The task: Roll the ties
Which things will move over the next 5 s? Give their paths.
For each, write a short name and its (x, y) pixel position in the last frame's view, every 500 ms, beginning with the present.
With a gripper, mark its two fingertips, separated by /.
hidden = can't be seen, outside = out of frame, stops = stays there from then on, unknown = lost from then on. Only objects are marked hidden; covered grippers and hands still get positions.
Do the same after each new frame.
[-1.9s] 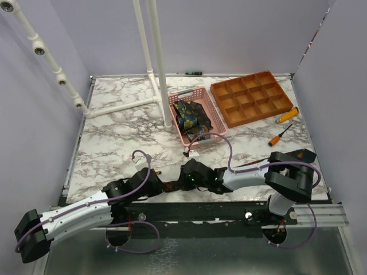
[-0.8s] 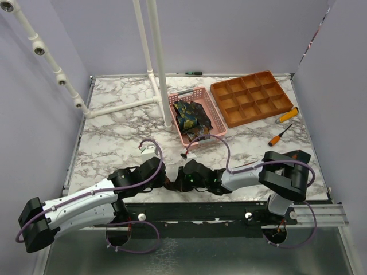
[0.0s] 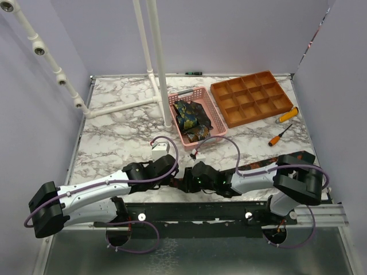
dark tie with orange flowers: (251, 171) (258, 169) (262, 168) (264, 167) (262, 168) (253, 169) stops
robot's left gripper: (169, 177)/(169, 177) (174, 175)/(174, 175) (181, 177)/(181, 177) (185, 179)/(187, 179) (183, 175)/(195, 178) (163, 175)/(176, 174) (162, 178)/(172, 175) (167, 181)/(178, 179) (169, 179)/(178, 177) (175, 182)/(182, 181) (179, 183)/(181, 182)
robot's right gripper: (178, 187)/(182, 186) (197, 182)/(201, 182) (200, 181)/(203, 181) (205, 181)/(208, 182) (203, 182)/(209, 182) (182, 175)/(189, 175) (185, 175)/(190, 175) (189, 177)/(192, 177) stops

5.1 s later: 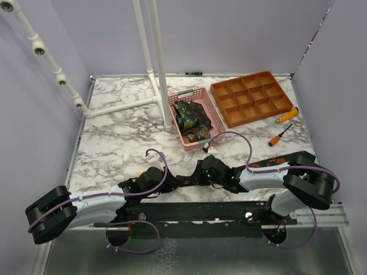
dark tie with orange flowers: (251, 169) (251, 169) (251, 169) (251, 169) (251, 169) (250, 169) (247, 169) (243, 171) (241, 171) (244, 170) (251, 169)
robot's left gripper: (179, 182)/(181, 182) (181, 181)/(181, 181) (175, 181)/(185, 180) (176, 180)/(182, 179) (181, 180)/(181, 180) (181, 180)/(181, 180) (180, 179)/(180, 179) (178, 175)/(178, 175) (180, 174)/(180, 174) (180, 171)/(180, 171) (182, 169)/(182, 169)
robot's right gripper: (190, 179)/(192, 179) (192, 178)/(194, 178) (191, 179)/(193, 178) (190, 178)/(192, 178) (190, 178)/(192, 178) (190, 176)/(192, 176) (191, 178)/(191, 178) (177, 179)/(177, 179) (176, 179)/(176, 179) (180, 175)/(183, 176) (192, 177)/(195, 177)

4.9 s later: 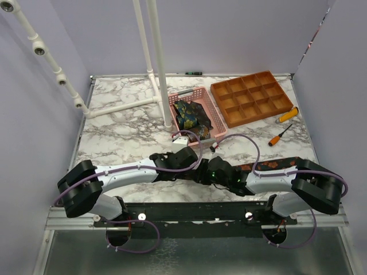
dark tie with orange flowers: (250, 170) (255, 169) (255, 169) (258, 169) (258, 170) (248, 170) (243, 170) (241, 171) stops
robot's left gripper: (181, 169)/(181, 169) (184, 171)/(184, 171) (185, 171)/(185, 171) (191, 171)/(192, 172) (188, 166)/(201, 170) (169, 164)/(186, 165) (168, 166)/(182, 164) (170, 167)/(183, 166) (171, 167)/(184, 166) (172, 173)/(183, 171) (176, 177)/(184, 176)
robot's right gripper: (190, 176)/(193, 176) (195, 174)/(198, 175) (195, 175)/(197, 175) (197, 176)/(201, 177) (202, 175)/(209, 176) (189, 169)/(198, 169) (187, 168)/(195, 169) (188, 172)/(191, 172) (189, 177)/(189, 177) stops

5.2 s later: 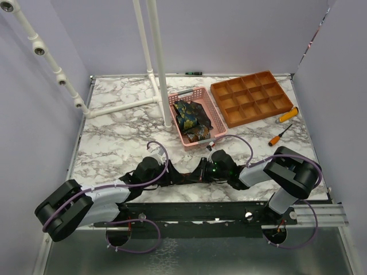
robot's left gripper: (178, 179)/(185, 178) (184, 179)/(185, 179) (179, 179)/(188, 179) (181, 178)/(187, 178) (183, 179)/(184, 179) (184, 179)/(184, 179) (182, 178)/(188, 177) (183, 179)/(187, 178) (183, 179)/(183, 179) (180, 178)/(180, 178) (176, 176)/(176, 176)
robot's right gripper: (188, 178)/(188, 179) (188, 179)/(188, 179) (190, 179)/(190, 179) (189, 179)/(190, 179) (189, 179)/(189, 179) (192, 176)/(196, 177) (195, 177)/(195, 177) (193, 176)/(194, 176) (196, 176)/(199, 176) (207, 167)/(210, 167) (212, 172)/(213, 172)

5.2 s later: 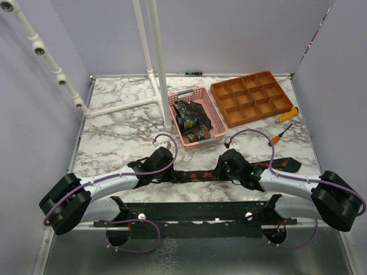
dark tie with orange flowers: (239, 172) (234, 172) (231, 172) (237, 172) (247, 171) (250, 171) (247, 171) (239, 171) (229, 171) (224, 170) (222, 171)
robot's left gripper: (176, 176)/(176, 176) (170, 169)/(171, 169) (159, 166)/(159, 166) (161, 170)/(161, 170) (169, 170)/(170, 170) (173, 170)/(173, 170) (172, 171)/(172, 171) (171, 171)/(172, 171) (163, 172)/(163, 172) stops
robot's right gripper: (213, 173)/(214, 173) (213, 174)/(216, 174) (213, 173)/(217, 173) (217, 176)/(220, 176) (219, 179)/(223, 180) (214, 177)/(218, 178) (194, 173)/(195, 173) (186, 163)/(189, 164) (200, 168)/(205, 168) (186, 166)/(194, 164) (188, 168)/(191, 167)

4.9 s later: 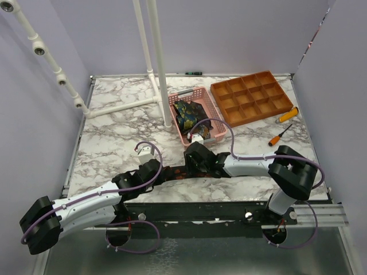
robot's left gripper: (164, 174)/(165, 174) (168, 174)/(169, 174) (169, 175)/(170, 175) stops
robot's right gripper: (186, 169)/(191, 167) (199, 172)/(199, 172) (202, 176)/(202, 176) (200, 177)/(206, 176) (190, 174)/(194, 173) (194, 174)/(194, 174) (194, 181)/(194, 181) (187, 179)/(194, 176) (175, 175)/(177, 175) (174, 176)/(175, 176) (172, 177)/(173, 177)

